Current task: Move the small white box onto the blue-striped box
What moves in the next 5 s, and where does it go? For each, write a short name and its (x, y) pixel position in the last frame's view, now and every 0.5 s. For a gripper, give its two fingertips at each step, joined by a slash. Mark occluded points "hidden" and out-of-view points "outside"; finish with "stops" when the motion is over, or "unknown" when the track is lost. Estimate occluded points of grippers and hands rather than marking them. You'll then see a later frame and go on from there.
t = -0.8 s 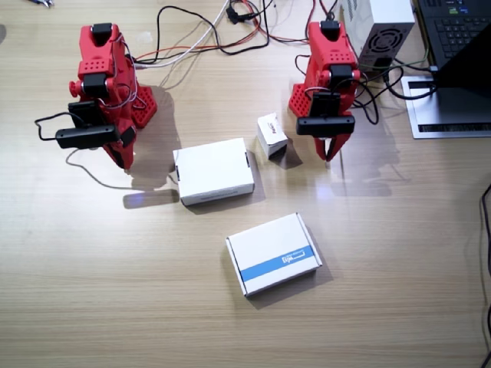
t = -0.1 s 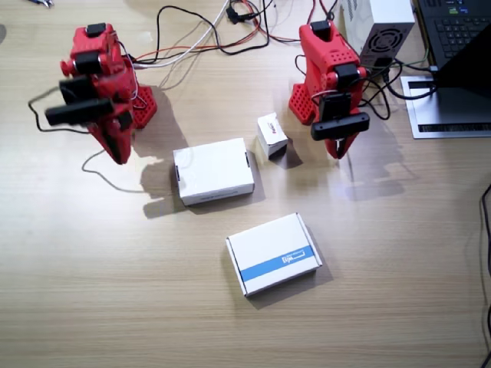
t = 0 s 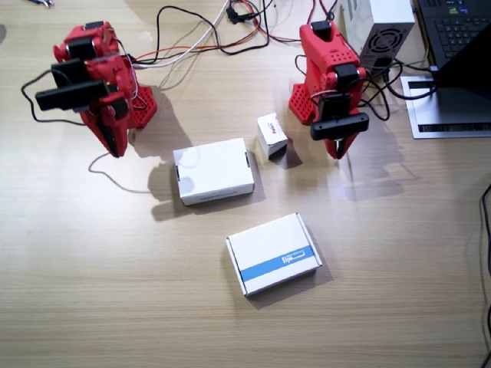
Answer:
small white box: (272, 136) (272, 136) (272, 136) (271, 137) (260, 139) (227, 146) (208, 151) stops
robot's left gripper: (339, 160)/(339, 160) (339, 160)/(339, 160) (339, 160)/(339, 160) (339, 160)/(339, 160) (339, 160)/(339, 160) (339, 160)/(339, 160) (337, 160)/(337, 160) (324, 146)/(307, 146) (290, 135)/(260, 137) (259, 131)/(233, 145) (231, 137)/(202, 146)
robot's right gripper: (120, 157)/(120, 157) (226, 117)/(240, 108) (262, 127)/(283, 115) (264, 146)/(283, 136) (265, 132)/(278, 125) (208, 142)/(224, 137) (201, 156)/(219, 153) (190, 150)/(212, 147) (146, 145)/(167, 146) (119, 164)/(133, 167) (127, 174)/(148, 179)

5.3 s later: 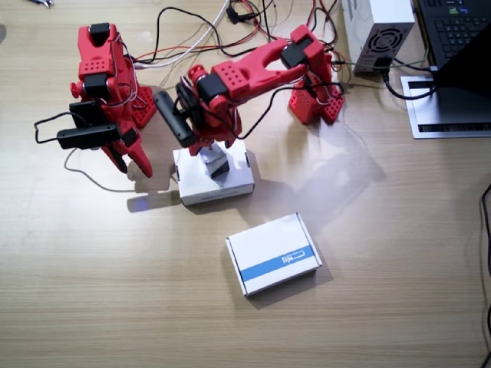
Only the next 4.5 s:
small white box: (210, 153) (235, 181) (260, 208) (285, 235) stops
robot's left gripper: (226, 150)/(198, 159) (225, 160)/(215, 164) (286, 208)/(277, 215) (297, 236)/(279, 250) (323, 182)/(315, 185) (338, 175)/(338, 176) (335, 162)/(335, 162) stops
robot's right gripper: (127, 174)/(148, 179) (127, 174)/(148, 179) (127, 174)/(148, 179) (127, 174)/(148, 179) (127, 174)/(138, 177) (128, 172)/(128, 172) stops

